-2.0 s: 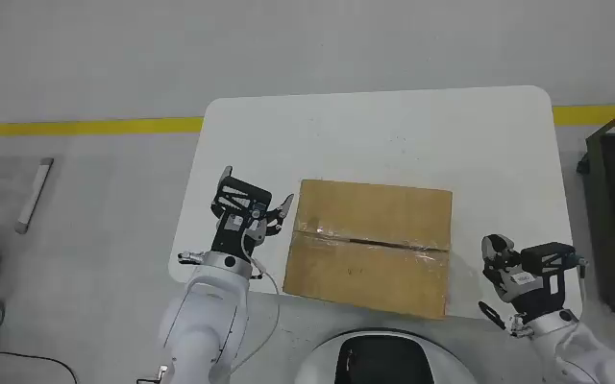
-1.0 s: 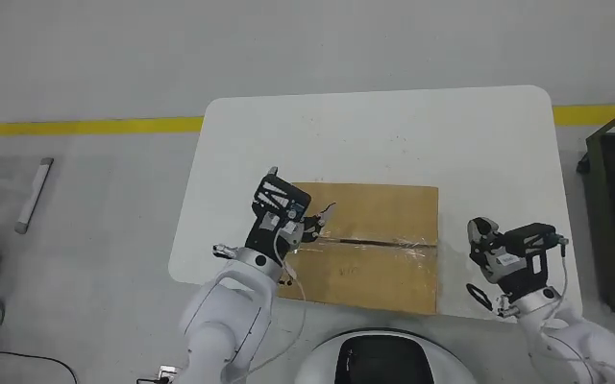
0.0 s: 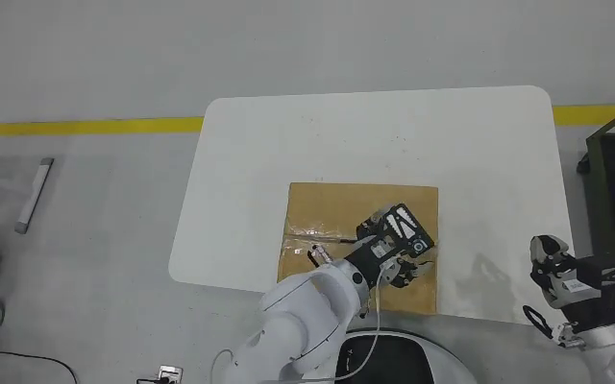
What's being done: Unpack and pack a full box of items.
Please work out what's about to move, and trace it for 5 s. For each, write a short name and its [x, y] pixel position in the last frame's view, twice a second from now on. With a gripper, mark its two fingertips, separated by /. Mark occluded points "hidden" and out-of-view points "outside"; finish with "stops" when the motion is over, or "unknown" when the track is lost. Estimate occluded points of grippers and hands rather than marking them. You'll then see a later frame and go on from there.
clear packing tape strip: [360, 243] [360, 243] [360, 243] [360, 243] [360, 243] [360, 243] [357, 242] [344, 236] [328, 228] [305, 207] [268, 194]
robot's left gripper: [381, 202]/[432, 268] [390, 206]/[436, 261] [401, 212]/[441, 260] [408, 217]/[437, 251] [412, 227]/[435, 254] [418, 235]/[424, 242] [414, 227]/[414, 228] [392, 207]/[393, 208] [363, 193]/[363, 193] [313, 166]/[314, 166] [245, 142]/[246, 142]
robot's right gripper: [531, 237]/[532, 237] [535, 240]/[536, 240] [533, 242]/[533, 242] [534, 243]/[535, 243] [535, 243]/[536, 243] [533, 243]/[533, 243] [535, 237]/[535, 237] [518, 214]/[519, 214] [441, 241]/[442, 240] [435, 243]/[435, 243] [433, 244]/[433, 243]

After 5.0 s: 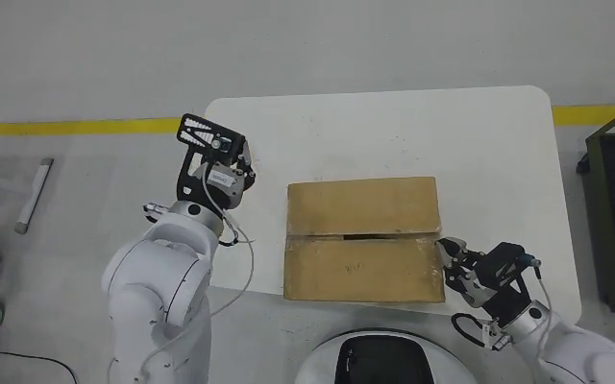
brown cardboard box: [364, 240] [363, 240] [361, 241] [358, 240] [357, 240] [357, 240] [357, 240] [358, 239] [359, 232] [359, 219] [359, 219]
clear packing tape strip: [268, 194] [242, 199] [228, 206] [218, 209] [211, 213] [236, 221] [250, 225] stops
robot's left gripper: [245, 142]/[246, 142] [191, 160]/[191, 160] [163, 177]/[163, 177] [156, 184]/[156, 184] [130, 192]/[167, 192] [119, 192]/[197, 200] [315, 187]/[365, 244] [335, 178]/[370, 235] [323, 119]/[363, 177] [325, 94]/[363, 147] [317, 92]/[362, 143]
robot's right gripper: [433, 244]/[433, 243] [432, 244]/[432, 244] [432, 247]/[433, 246] [437, 243]/[438, 243] [444, 227]/[445, 226] [449, 225]/[449, 225] [510, 216]/[511, 216] [523, 225]/[524, 225] [517, 225]/[518, 225] [509, 231]/[510, 231] [493, 242]/[494, 242]

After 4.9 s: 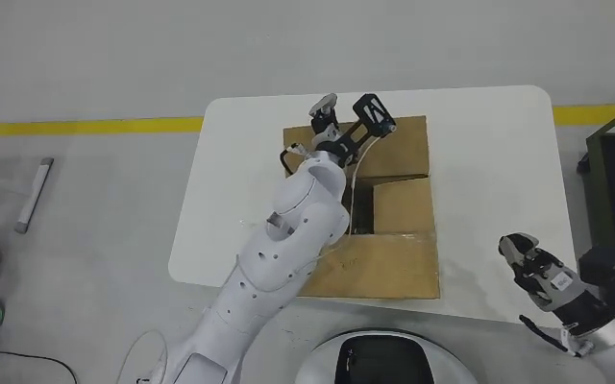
brown cardboard box: [359, 219] [359, 219] [358, 220] [357, 220] [356, 221] [356, 223] [356, 208] [361, 202] [362, 207] [365, 214] [367, 224]
clear packing tape strip: [250, 225] hidden hidden hidden hidden hidden hidden hidden hidden [266, 233] [266, 233]
robot's left gripper: [321, 95]/[362, 145] [267, 134]/[328, 176] [234, 179]/[302, 209] [233, 173]/[300, 205] [236, 173]/[302, 206] [236, 173]/[302, 206] [239, 152]/[306, 190] [313, 160]/[355, 219] [344, 182]/[373, 250] [371, 207]/[397, 282] [325, 191]/[369, 255]
robot's right gripper: [498, 238]/[499, 238] [476, 272]/[492, 244] [444, 286]/[467, 231] [422, 280]/[439, 228] [415, 286]/[425, 238] [415, 266]/[415, 265] [446, 230]/[446, 229] [454, 234]/[454, 234] [483, 232]/[504, 200] [459, 246]/[459, 245] [443, 287]/[443, 286]

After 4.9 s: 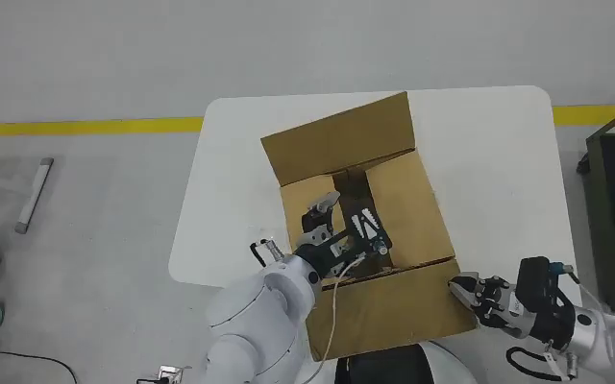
brown cardboard box: [367, 224] [367, 224] [366, 225] [353, 222] stops
robot's left gripper: [325, 189]/[365, 255] [324, 206]/[377, 256] [291, 188]/[337, 236] [245, 172]/[301, 216] [175, 169]/[241, 201] [168, 172]/[230, 203] [165, 146]/[235, 181] [326, 157]/[394, 214] [377, 185]/[438, 237] [361, 203]/[416, 210] [359, 212]/[411, 215]
robot's right gripper: [446, 285]/[446, 284] [474, 247]/[474, 246] [472, 238]/[473, 238] [433, 225]/[433, 225] [400, 227]/[400, 227] [400, 219]/[400, 219] [440, 197]/[460, 177] [498, 221]/[542, 190] [513, 232]/[550, 210] [522, 226]/[531, 221] [511, 232]/[522, 226]

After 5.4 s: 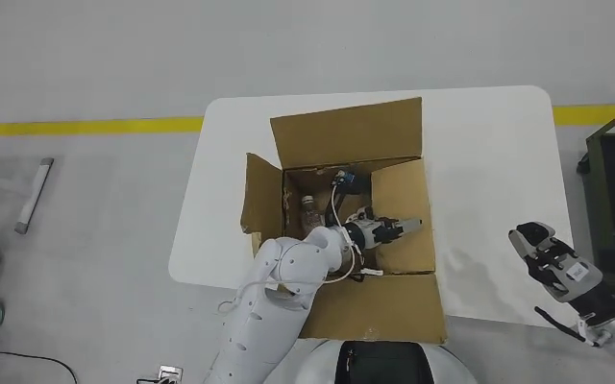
brown cardboard box: [352, 219] [362, 224] [363, 224] [368, 222] [376, 219] stops
clear plastic bottle: [318, 233] [332, 229] [331, 229] [337, 229] [346, 229] [348, 229] [348, 229] [347, 229] [347, 229] stops
robot's left gripper: [371, 216]/[423, 223] [380, 205]/[436, 219] [373, 223]/[424, 227] [392, 227]/[436, 221] [423, 208]/[476, 213] [471, 224]/[540, 251] [461, 222]/[530, 250] [465, 226]/[535, 258] [454, 217]/[523, 248] [331, 197]/[389, 223] [320, 198]/[378, 223]
robot's right gripper: [505, 234]/[518, 226] [503, 239]/[531, 221] [500, 250]/[530, 231] [469, 257]/[494, 241] [505, 236]/[534, 223] [604, 219]/[613, 218] [560, 224]/[570, 222] [541, 219]/[551, 215] [521, 223]/[521, 223] stops

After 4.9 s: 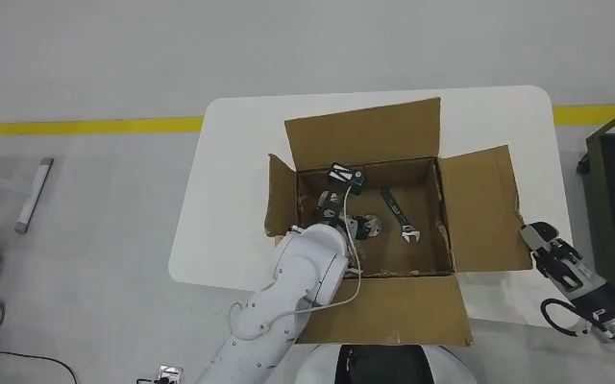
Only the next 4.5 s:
brown cardboard box: [376, 220] [377, 219] [382, 221] [381, 220] [373, 216] [365, 211] [363, 210] [363, 210] [382, 209] [405, 208]
clear packing tape strip: [259, 239] [260, 239] [262, 239] [262, 239] hidden hidden hidden hidden hidden [299, 219]
clear plastic bottle: [342, 230] [342, 230] [341, 230] [336, 226] [324, 203] [312, 180] [318, 174] [326, 175] [304, 155] [275, 129]
round metal flange: [371, 226] [372, 226] [375, 227] [373, 226] [364, 221] [354, 216] [353, 215] [353, 215] [370, 215] [391, 216]
green-handled adjustable wrench: [401, 216] [402, 215] [406, 217] [404, 217] [399, 216] [394, 216] [393, 216] [393, 216] [411, 214] [433, 212]
robot's left gripper: [320, 198]/[378, 223] [325, 211]/[383, 228] [317, 222]/[373, 229] [326, 225]/[353, 229] [335, 201]/[366, 206] [284, 173]/[315, 173] [297, 176]/[326, 178] [307, 179]/[337, 182] [308, 168]/[339, 171] [278, 138]/[315, 141]
robot's right gripper: [520, 226]/[520, 226] [527, 222]/[528, 221] [528, 229]/[529, 229] [527, 231]/[527, 231] [562, 211]/[562, 211] [572, 218]/[573, 218] [506, 224]/[507, 225] [445, 242]/[464, 240] [468, 229]/[468, 229] [526, 214]/[527, 214]

